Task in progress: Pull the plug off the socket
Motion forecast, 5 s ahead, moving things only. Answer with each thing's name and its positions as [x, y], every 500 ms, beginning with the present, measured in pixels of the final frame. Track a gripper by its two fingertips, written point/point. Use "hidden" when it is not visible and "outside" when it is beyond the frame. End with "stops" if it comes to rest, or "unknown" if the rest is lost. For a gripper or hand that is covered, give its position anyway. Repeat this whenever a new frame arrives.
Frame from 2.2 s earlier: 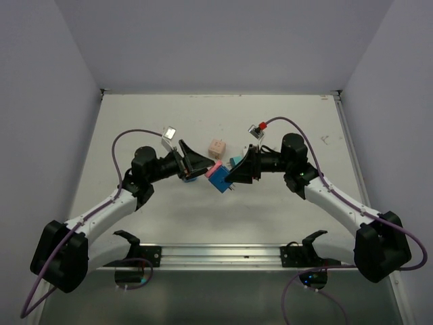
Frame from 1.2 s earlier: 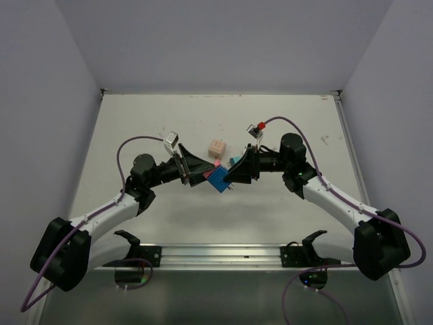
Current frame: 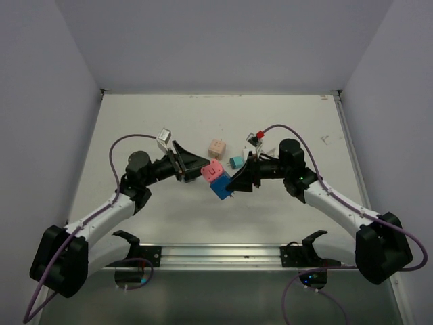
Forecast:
pink plug adapter: [212, 171] [210, 167] [209, 160] [201, 158] [196, 162] [195, 162] [197, 164] [199, 169] [203, 174] [205, 177] [202, 178]
blue cube socket: [222, 186] [220, 182] [216, 175] [209, 174] [204, 177] [203, 178] [205, 181] [207, 185] [211, 190] [214, 193] [215, 191]
robot's left gripper: [207, 169]/[209, 161] [200, 162]/[205, 158] [194, 166]/[202, 158] [194, 166]/[200, 159] [193, 159]/[196, 155] [191, 157]/[193, 155] [193, 159]/[195, 158] [195, 162]/[197, 162] [197, 162]/[198, 161] [178, 126]/[178, 126] [177, 132]/[187, 132]
robot's right gripper: [227, 187]/[229, 182] [224, 183]/[226, 179] [220, 176]/[222, 174] [213, 175]/[214, 173] [208, 178]/[209, 176] [208, 178]/[208, 176] [209, 182]/[209, 179] [211, 188]/[212, 185] [214, 188]/[215, 185] [220, 205]/[222, 203] [217, 195]/[220, 190]

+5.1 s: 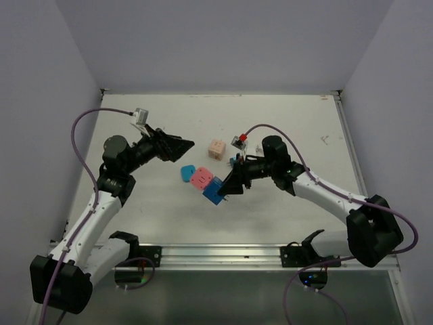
pink plug adapter: [202, 178] [204, 181] [203, 177] [201, 177] [197, 168] [191, 152] [185, 148] [186, 153] stops
blue cube socket: [215, 191] [220, 191] [219, 186] [220, 187] [225, 193] [231, 198] [233, 196] [236, 195] [252, 184] [266, 176] [267, 177]
robot's left gripper: [181, 138]/[193, 142] [192, 160]/[199, 172] [201, 172]/[204, 179] [203, 173]/[203, 176] [198, 156]/[199, 159] [188, 151]/[190, 152] [183, 145]/[186, 144] [176, 151]/[189, 145] [151, 141]/[171, 134] [122, 142]/[147, 136] [110, 134]/[138, 128]
robot's right gripper: [219, 192]/[221, 185] [223, 192]/[225, 184] [222, 187]/[223, 179] [223, 187]/[223, 178] [232, 201]/[233, 192] [233, 200]/[237, 193] [235, 197]/[242, 191] [238, 197]/[246, 191] [253, 181]/[266, 177] [260, 174]/[274, 171] [256, 176]/[277, 173]

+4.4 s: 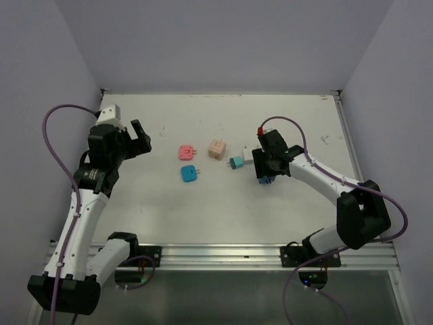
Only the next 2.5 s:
robot's left gripper: [124, 144]/[148, 138] [112, 136]/[140, 130] [96, 130]/[126, 123] [71, 122]/[105, 111] [69, 117]/[103, 105] [69, 118]/[103, 106]
robot's right gripper: [260, 174]/[275, 171] [257, 177]/[276, 174] [261, 147]/[286, 145] [330, 130]/[365, 134] [351, 138]/[387, 146] [348, 137]/[384, 144]

